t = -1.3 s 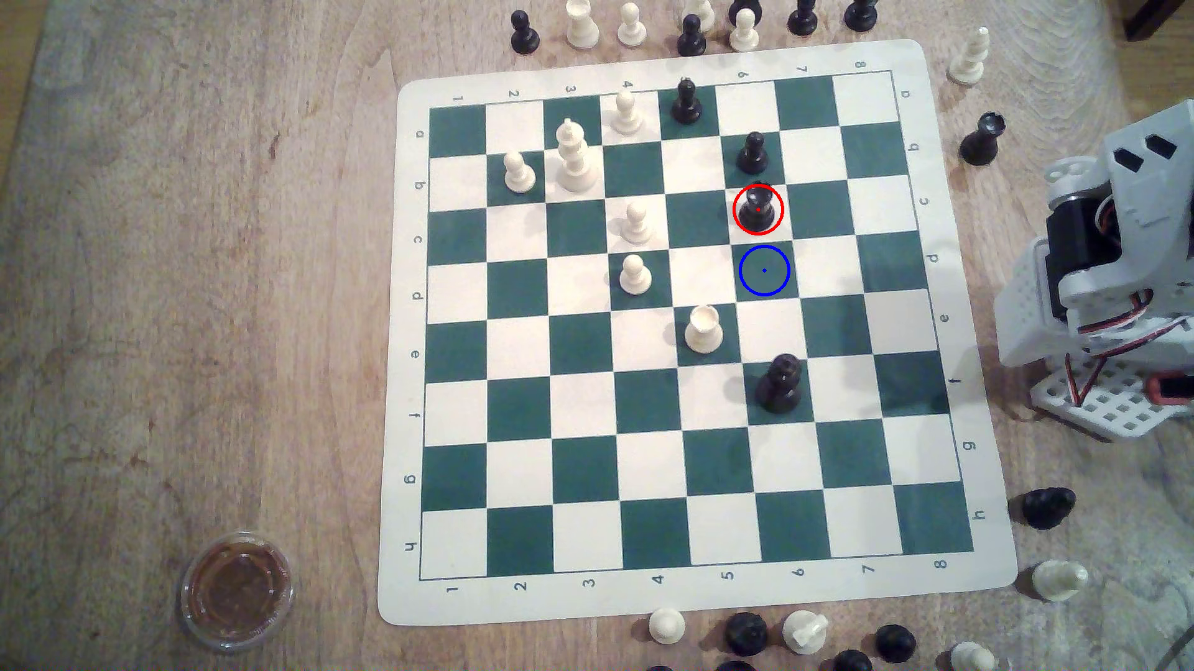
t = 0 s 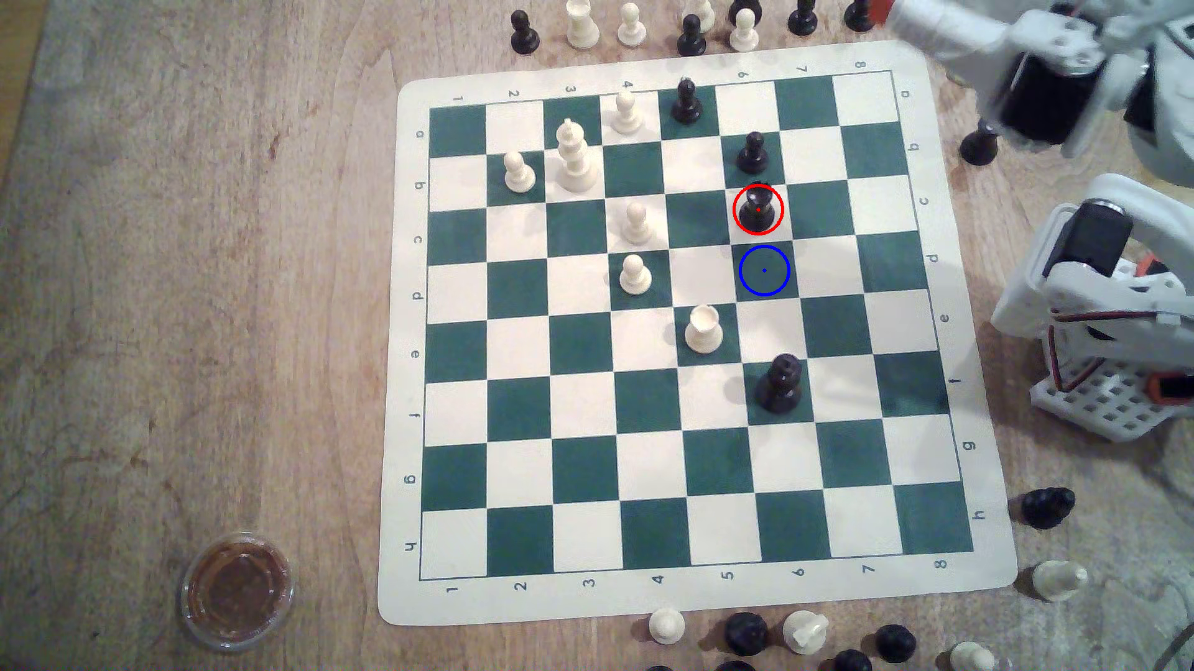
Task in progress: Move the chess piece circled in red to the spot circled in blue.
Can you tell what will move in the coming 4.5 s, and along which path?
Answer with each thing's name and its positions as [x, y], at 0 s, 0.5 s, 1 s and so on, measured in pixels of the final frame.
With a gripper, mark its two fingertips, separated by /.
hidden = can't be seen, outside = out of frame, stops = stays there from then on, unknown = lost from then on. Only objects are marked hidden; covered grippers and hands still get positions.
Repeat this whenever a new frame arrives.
black chess rook: [756, 207] [756, 207] [756, 207] hidden hidden hidden [756, 207] [756, 207] [761, 207] [769, 268]
gripper: [835, 20]/[839, 13] [811, 152]/[832, 132] [804, 186]/[832, 162] [779, 212]/[804, 186] [766, 232]/[789, 204] [747, 228]/[769, 199] [735, 210]/[756, 183] [736, 209]/[745, 197] [744, 215]/[752, 201] [752, 272]/[759, 257]

